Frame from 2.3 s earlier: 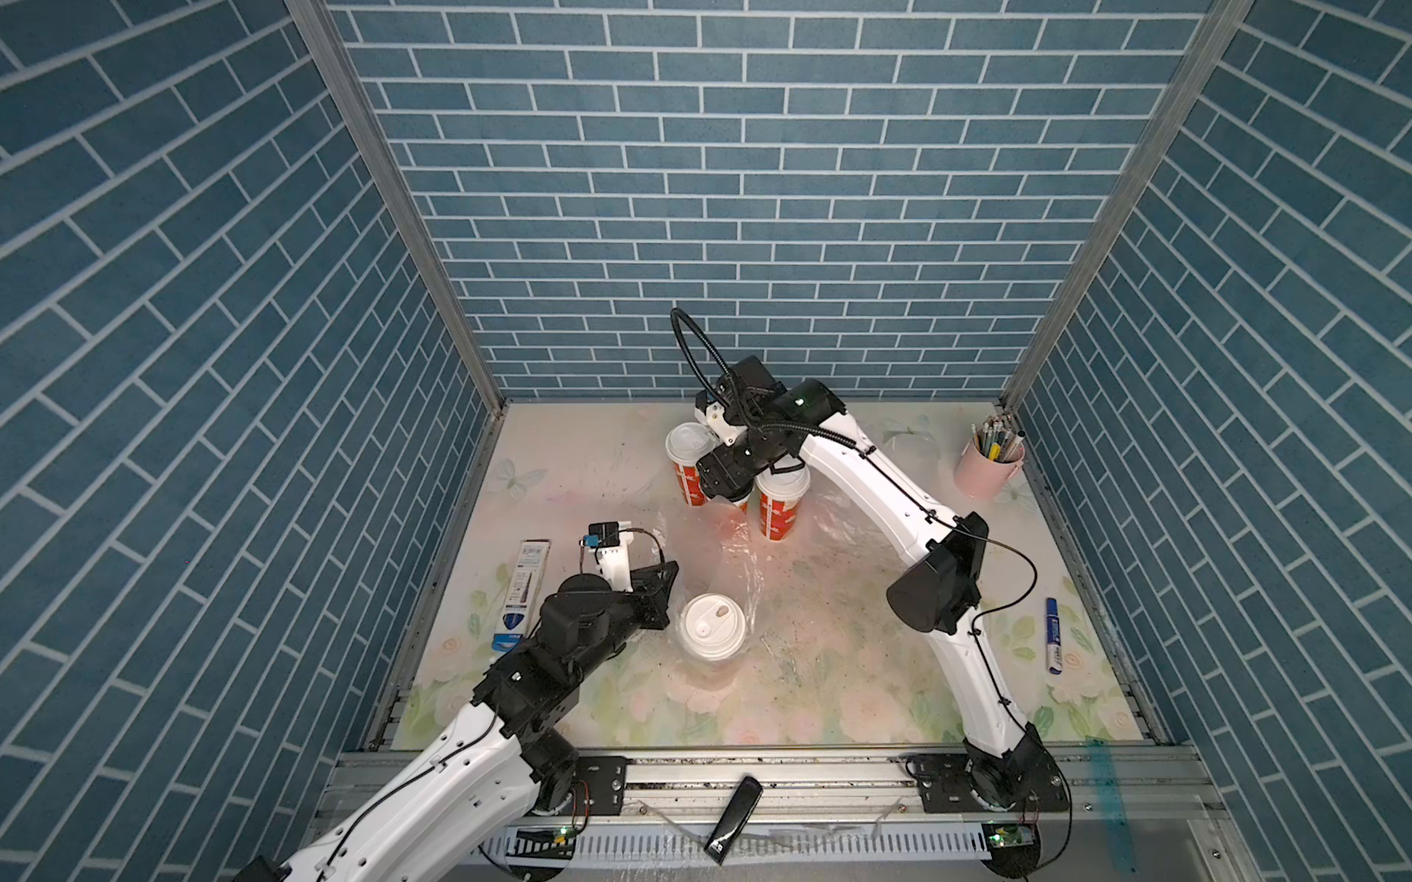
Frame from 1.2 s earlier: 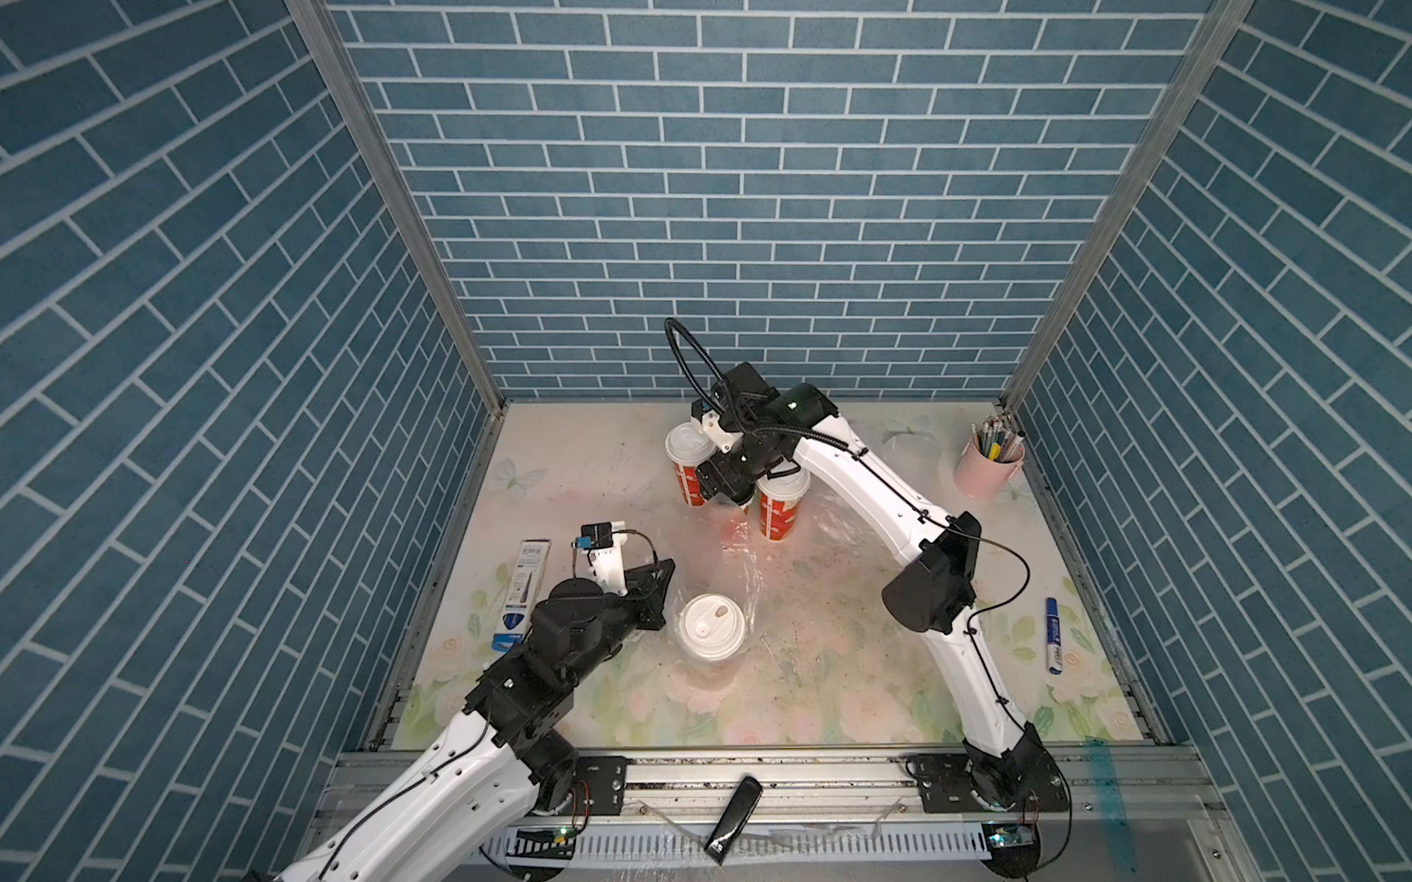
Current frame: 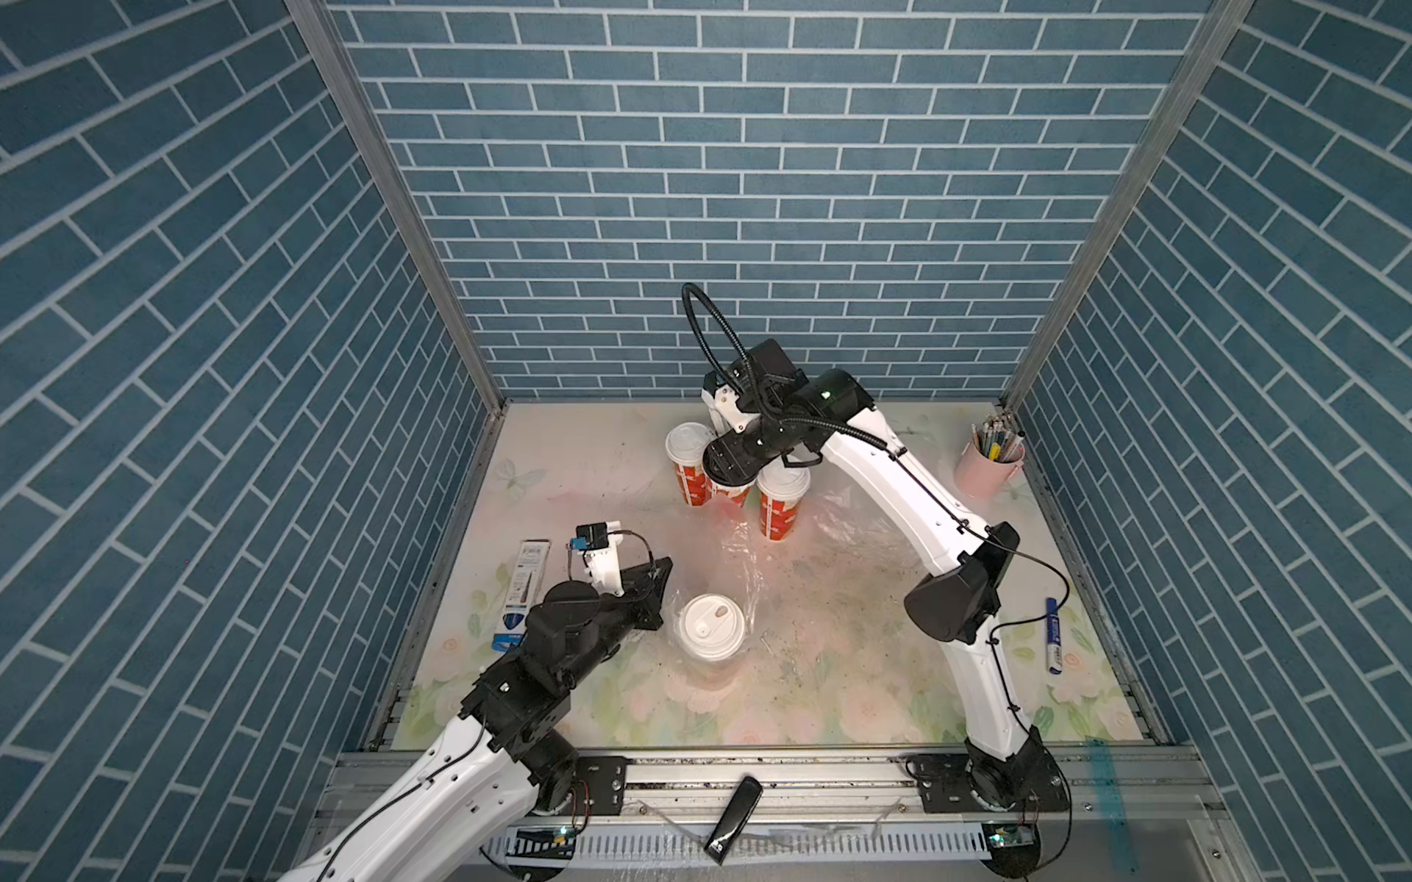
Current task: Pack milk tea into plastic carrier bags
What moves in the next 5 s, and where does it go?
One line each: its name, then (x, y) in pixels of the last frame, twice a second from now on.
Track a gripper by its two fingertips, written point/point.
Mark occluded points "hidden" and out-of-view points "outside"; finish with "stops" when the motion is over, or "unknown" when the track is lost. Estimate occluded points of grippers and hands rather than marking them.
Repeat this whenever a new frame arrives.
red cup with black lid: (730, 478) (734, 457) (729, 467) (725, 498) (723, 510) (711, 506) (698, 526) (694, 555) (693, 572) stops
robot's right gripper: (713, 469)/(746, 446) (724, 448)/(759, 423) (738, 444)/(770, 414) (729, 475)/(757, 440) (722, 491)/(746, 456) (702, 481)/(732, 449) (685, 508)/(715, 474) (685, 521)/(713, 485) (682, 527)/(712, 488) (720, 455)/(755, 426) (742, 405)/(769, 393)

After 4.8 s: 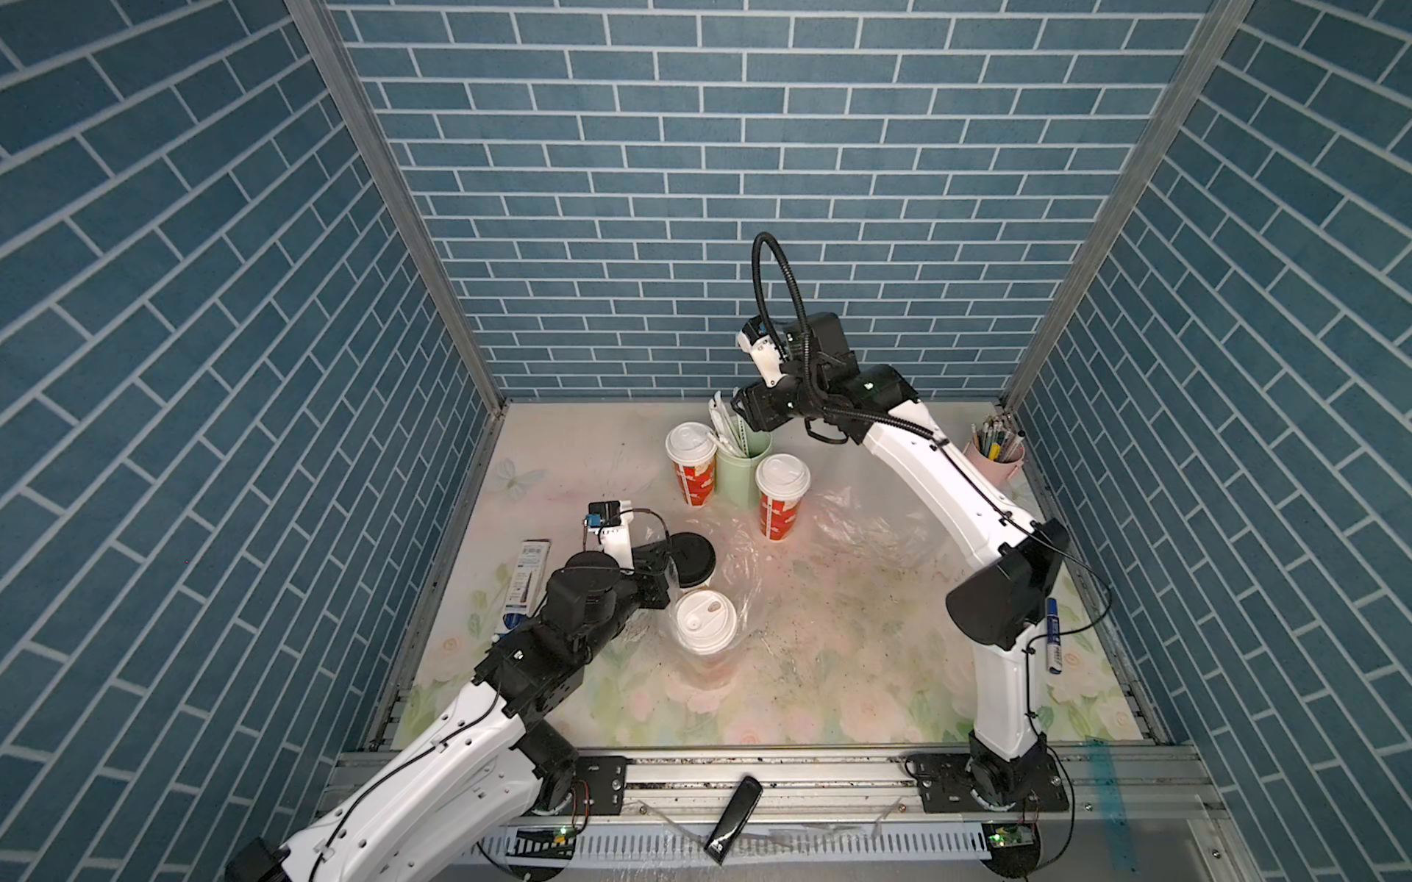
white wrapped straw: (741, 437) (741, 437) (741, 437) (741, 437) (741, 437) (753, 417) (768, 392) (744, 474) (704, 540) (698, 564) (695, 597)
robot's left gripper: (667, 545)/(668, 545) (667, 544)/(668, 544) (671, 543)/(672, 543) (671, 545)/(672, 544) (671, 544)/(672, 544) (671, 545)/(672, 545) (673, 550)/(674, 550) (678, 562)/(679, 562) stops
robot's right gripper: (734, 404)/(763, 388) (742, 408)/(767, 398) (728, 401)/(749, 393) (728, 396)/(743, 391) (732, 399)/(738, 397) (740, 382)/(741, 381) (752, 335)/(753, 334) (739, 411)/(740, 410) (698, 481)/(698, 480) (686, 515)/(686, 514) (677, 550)/(677, 549)

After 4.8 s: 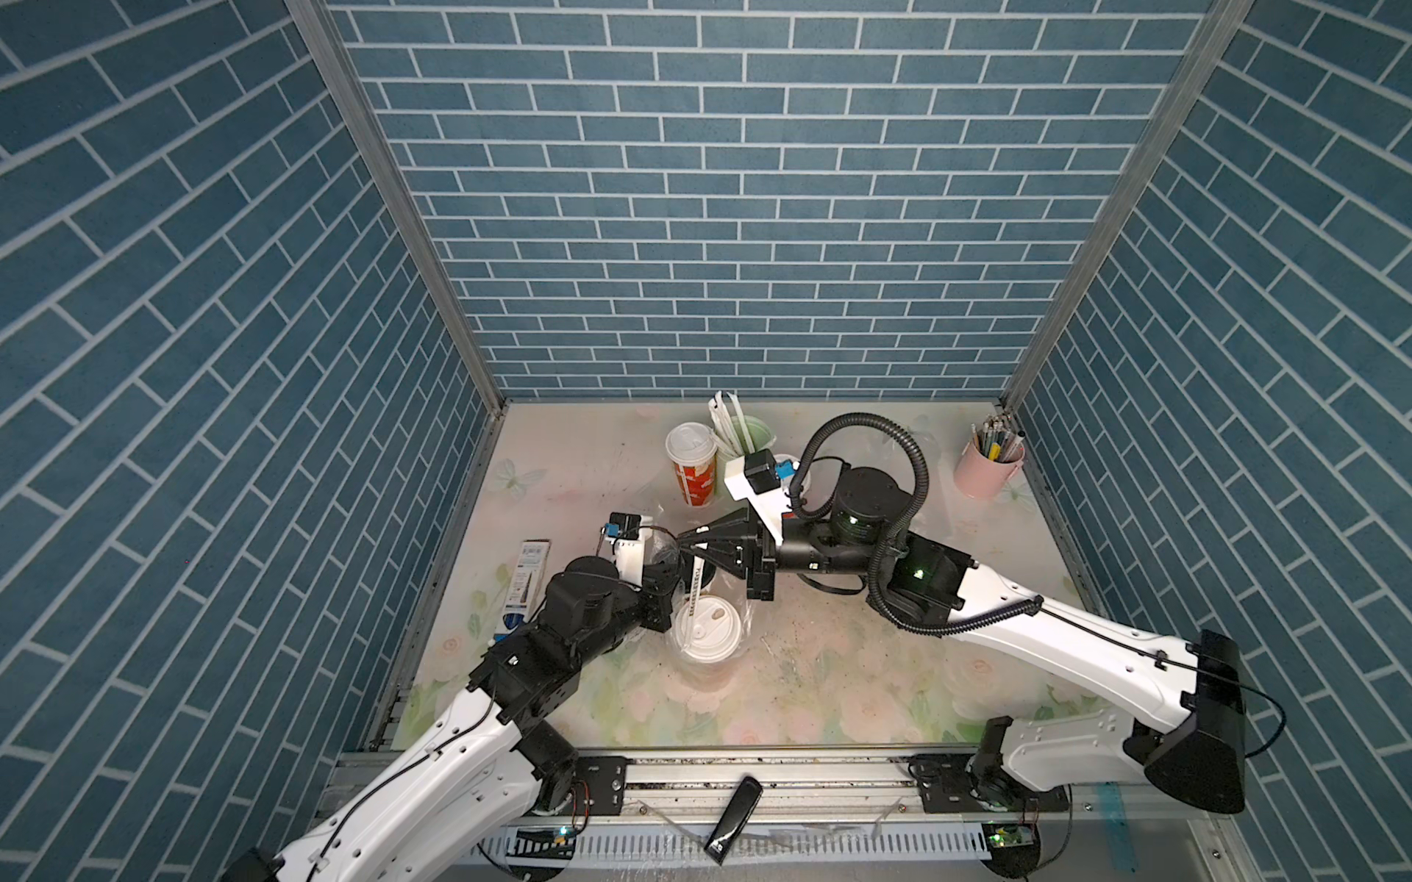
red cup with white lid: (706, 639) (706, 639) (706, 639) (706, 639) (706, 639) (713, 637) (721, 634) stops
white wrapped straw: (695, 591) (695, 609) (705, 628) (710, 654) hidden hidden hidden hidden hidden hidden hidden
robot's right gripper: (679, 542)/(680, 541) (675, 563)/(675, 562) (675, 593)/(676, 591) (676, 623)/(677, 618) (689, 654)/(692, 608) (704, 549)/(727, 508) (728, 562)/(747, 545) (745, 555)/(746, 554) (738, 568)/(770, 548) (761, 437)/(803, 419) (758, 424)/(794, 414)

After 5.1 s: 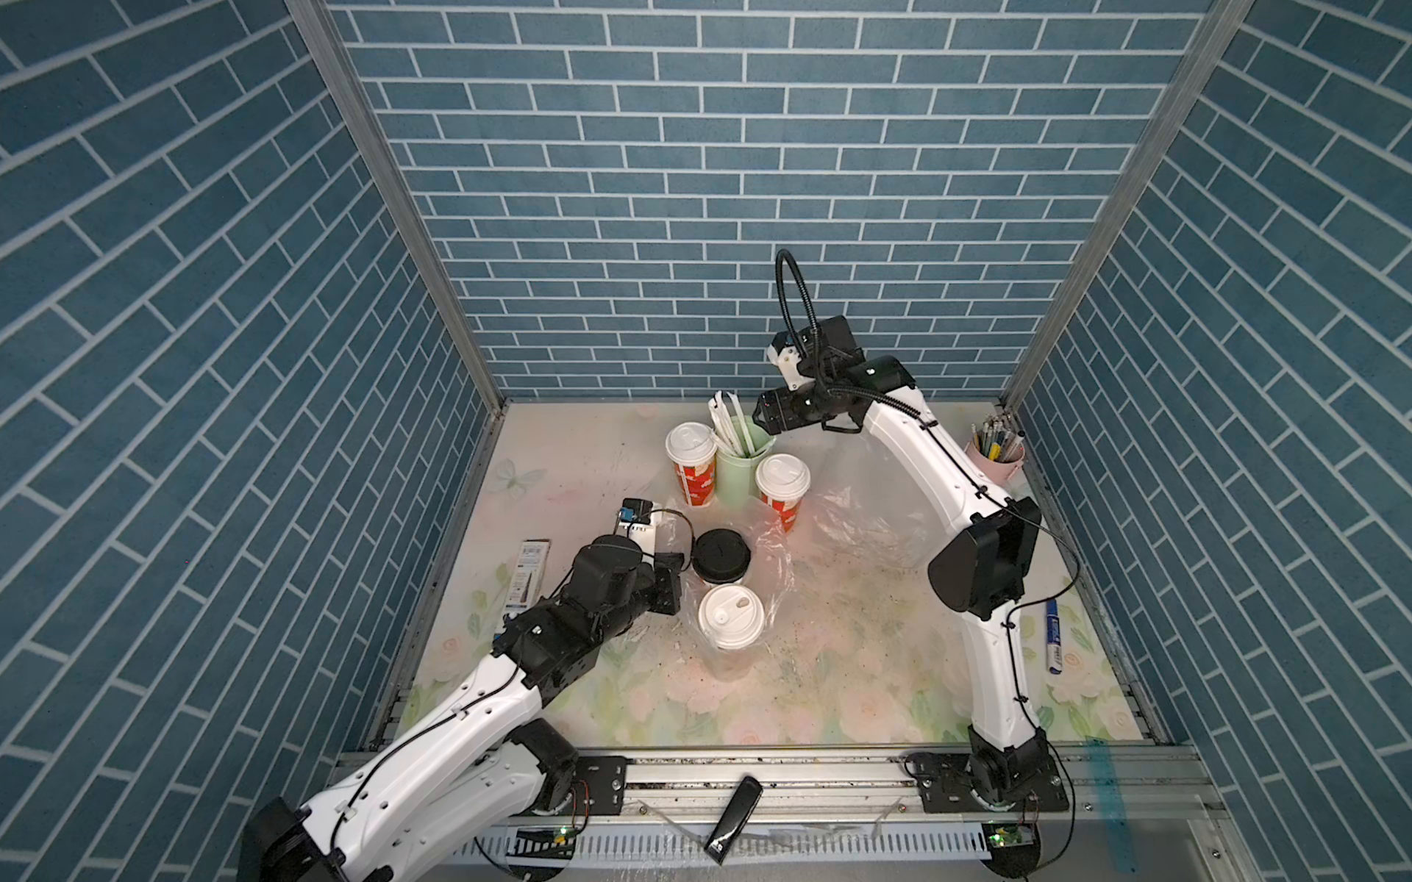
white wrapped straw: (744, 434) (744, 434) (744, 434) (744, 434) (742, 436) (734, 440) (726, 443) (716, 452) (702, 467) (697, 483) (699, 487)
robot's right gripper: (755, 419)/(791, 409) (739, 408)/(764, 399) (729, 406)/(747, 399) (732, 395)/(737, 393) (736, 390)/(737, 390) (741, 340)/(742, 339) (737, 376)/(738, 375) (709, 411)/(709, 410) (697, 429)/(697, 428) (690, 442)/(690, 441) (691, 444)/(691, 443)

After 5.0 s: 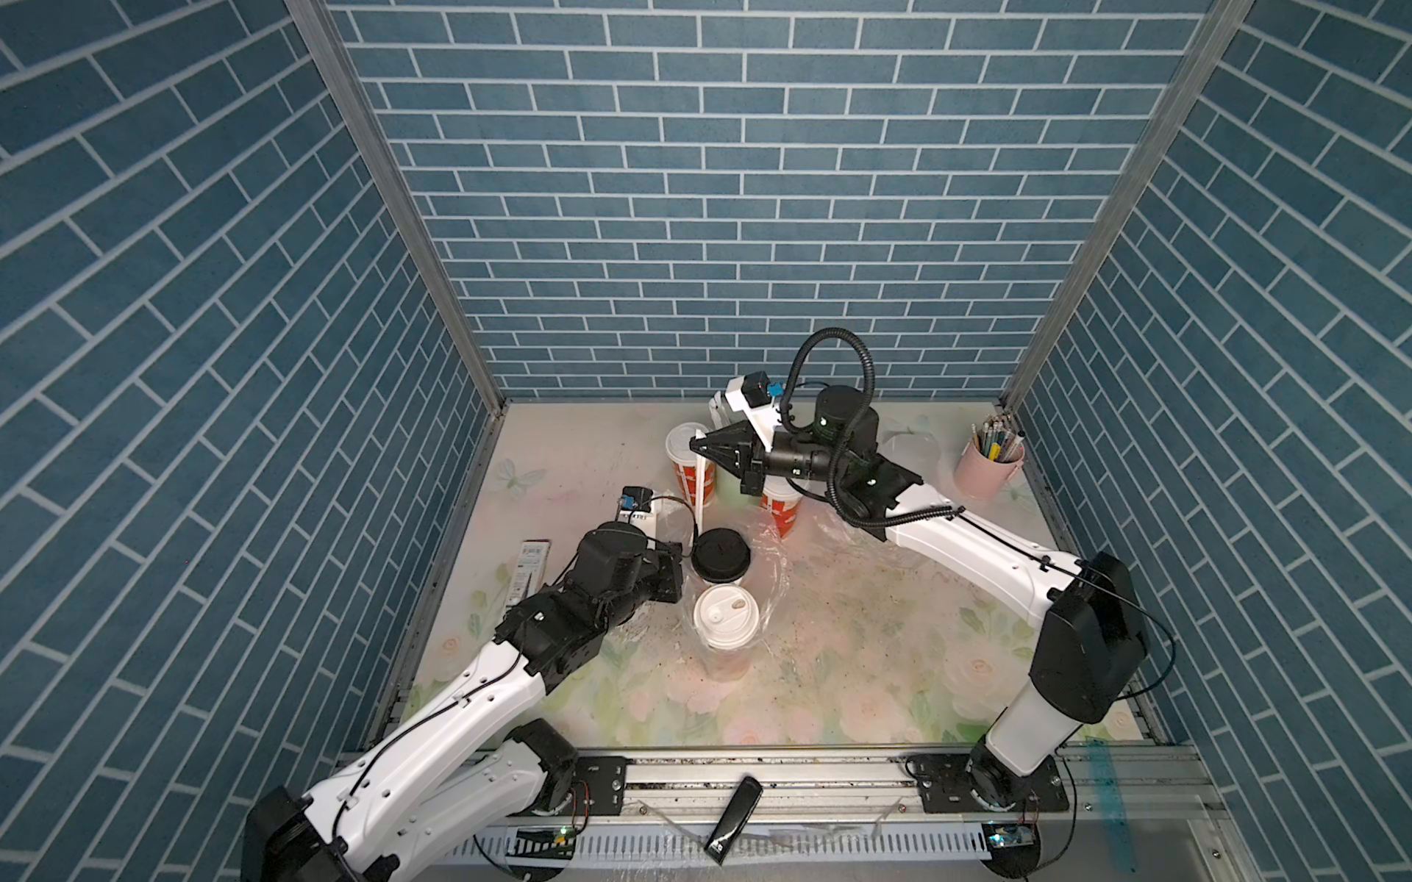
red cup with black lid: (719, 571) (719, 571) (719, 571) (719, 571) (719, 571) (719, 571) (719, 571) (719, 571) (719, 571) (715, 565) (692, 532)
red cup with white lid: (724, 628) (724, 628) (724, 628) (724, 628) (724, 628) (724, 628) (724, 628) (724, 628) (724, 628) (718, 622) (693, 585)
clear plastic carrier bag: (726, 598) (726, 598) (726, 598) (726, 598) (726, 598) (726, 598) (726, 598) (726, 598) (725, 598) (718, 591) (694, 555)
white wrapped straw: (699, 487) (710, 509) (713, 522) (714, 527) (713, 521) (714, 532) (715, 536) (715, 536) (715, 536) (711, 530) (691, 497)
robot's left gripper: (680, 547)/(681, 547) (678, 547)/(679, 547) (678, 548)/(679, 548) (677, 547)/(678, 547) (676, 546)/(677, 546) (676, 546)/(677, 546) (675, 549)/(676, 549) (673, 557)/(674, 557) (669, 555)/(670, 555) (663, 551)/(664, 551) (640, 510)/(641, 510)
robot's right gripper: (691, 444)/(691, 443) (698, 472)/(698, 471) (699, 484)/(705, 471) (692, 474)/(706, 441) (695, 469)/(695, 468) (695, 498)/(701, 488) (699, 486)/(717, 454) (717, 497)/(739, 476) (742, 543)/(768, 522) (758, 564)/(759, 563) (723, 513)/(724, 513)

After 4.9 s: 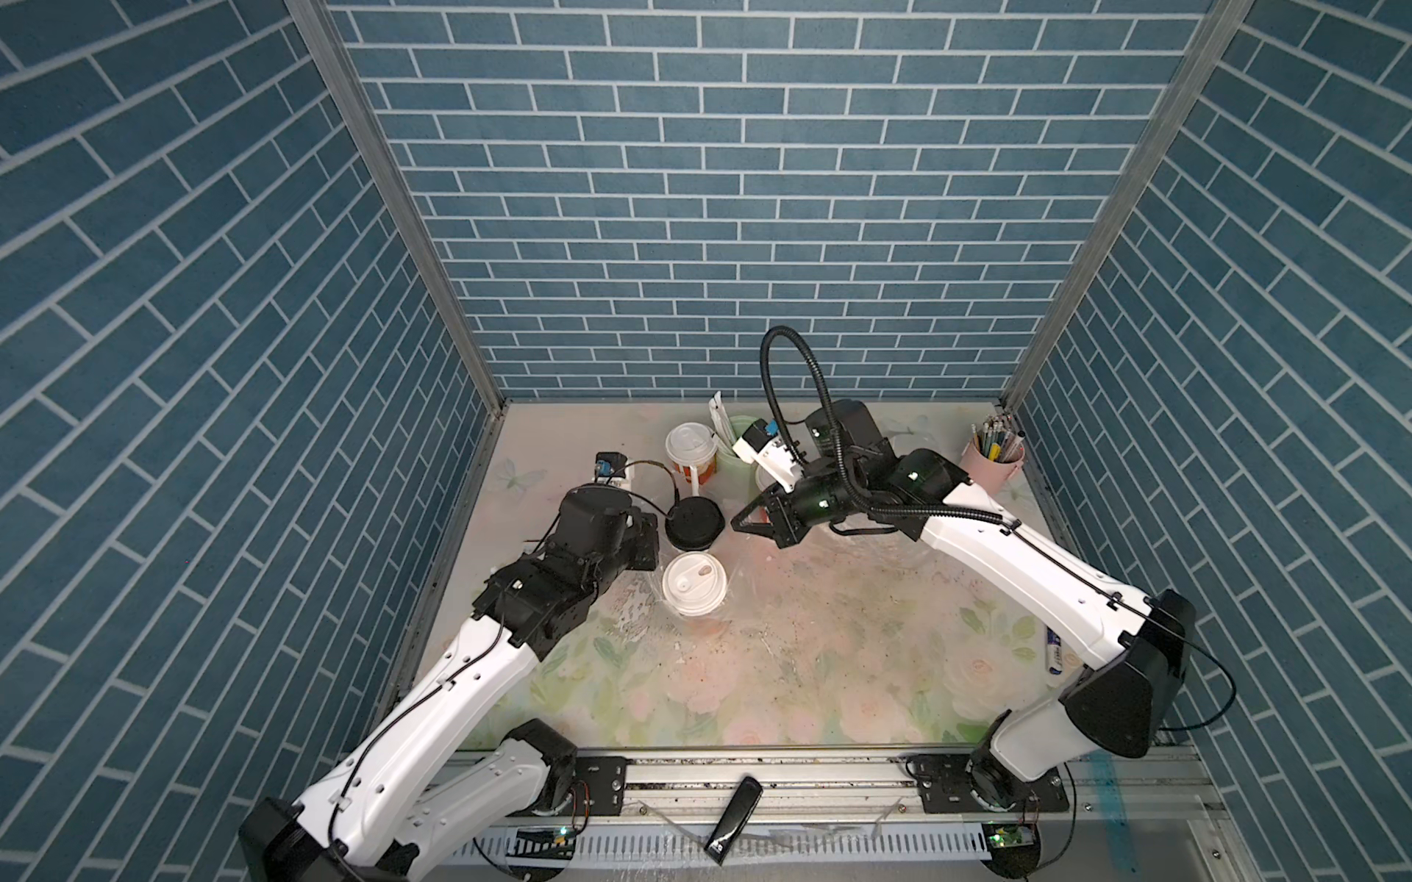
red cup with black lid: (697, 540) (670, 498) (651, 467) (640, 450) (629, 441) stops
red cup with white lid: (695, 595) (686, 543) (664, 514) (649, 496) (615, 490) (633, 487) stops
clear plastic carrier bag: (697, 564) (680, 517) (662, 487) (646, 472) (622, 465) (633, 463) stops
white wrapped straw: (695, 505) (673, 467) (651, 434) (642, 419) (640, 410) stops
robot's left gripper: (645, 517)/(646, 517) (618, 479)/(619, 479) (610, 443)/(611, 443) (604, 425)/(605, 425) (602, 400)/(603, 400) (598, 402)/(599, 401) (596, 397)/(597, 397) (584, 404)/(621, 398) (574, 403)/(625, 395) (563, 389)/(618, 381) (571, 404)/(625, 397)
robot's right gripper: (734, 525)/(734, 525) (688, 454)/(689, 453) (666, 426)/(666, 426) (653, 418)/(653, 418) (651, 419)/(652, 419) (652, 406)/(653, 405) (658, 396)/(660, 395) (651, 397)/(667, 393) (649, 409)/(671, 404) (655, 395)/(680, 386) (765, 445)/(806, 420)

